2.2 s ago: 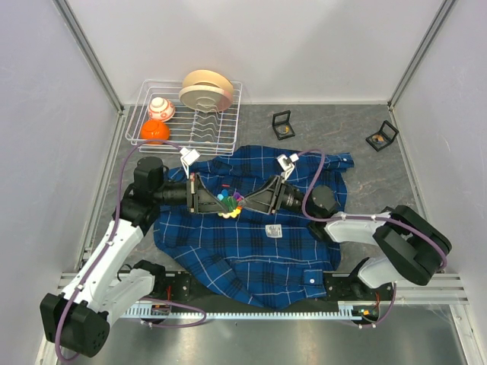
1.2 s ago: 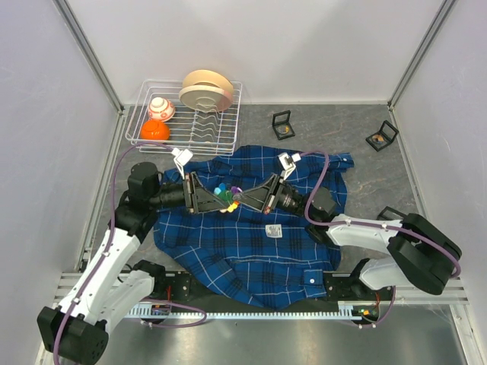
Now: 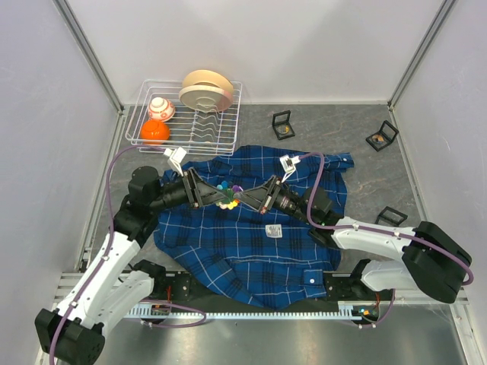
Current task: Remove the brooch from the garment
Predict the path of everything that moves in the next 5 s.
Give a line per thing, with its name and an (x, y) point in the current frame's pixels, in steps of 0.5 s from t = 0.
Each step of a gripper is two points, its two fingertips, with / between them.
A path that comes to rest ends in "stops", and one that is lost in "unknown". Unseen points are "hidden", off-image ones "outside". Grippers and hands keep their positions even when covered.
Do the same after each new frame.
multicolored flower brooch: (228, 195) (228, 195) (229, 197) (229, 198) (230, 201) (231, 203) (232, 206) (232, 206) (232, 203) (233, 199) (232, 198)
left gripper: (227, 195)/(226, 198) (228, 195)/(228, 199) (229, 197)/(228, 201) (229, 200)/(228, 203) (229, 202)/(228, 206) (230, 204)/(229, 208) (230, 206)/(230, 211) (230, 206)/(229, 211) (231, 207)/(230, 211) (231, 204)/(229, 208) (229, 201)/(228, 205)

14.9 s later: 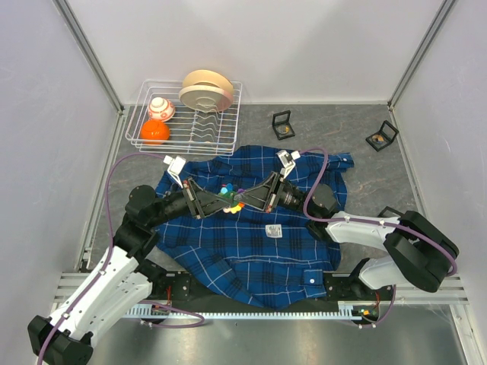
multicolored flower brooch: (232, 198) (230, 201) (229, 204) (231, 207) (225, 192) (228, 175) (238, 164) (252, 170) (297, 190) (358, 217) hidden
left gripper: (232, 201)/(231, 205) (235, 203)/(234, 207) (236, 204)/(234, 208) (231, 209)/(229, 213) (223, 192)/(221, 196) (226, 174)/(225, 178) (236, 164)/(236, 168) (237, 166)/(240, 177) (227, 174)/(239, 196) (220, 191)/(232, 209) (227, 210)/(237, 230)
right gripper: (235, 195)/(235, 199) (233, 198)/(233, 202) (232, 200)/(232, 204) (235, 203)/(235, 207) (230, 187)/(231, 191) (231, 169)/(234, 173) (238, 159)/(241, 163) (253, 164)/(256, 170) (300, 185)/(301, 191) (359, 213)/(360, 219) (368, 212)/(370, 218)

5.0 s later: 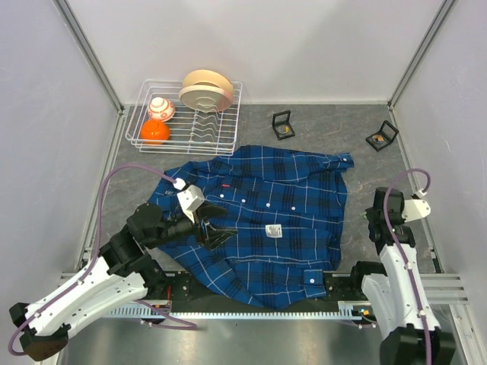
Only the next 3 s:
right gripper: (369, 211)/(371, 217) (373, 217)/(375, 222) (378, 219)/(379, 225) (382, 219)/(383, 225) (384, 219)/(384, 225) (386, 220)/(386, 227) (384, 193)/(389, 204)

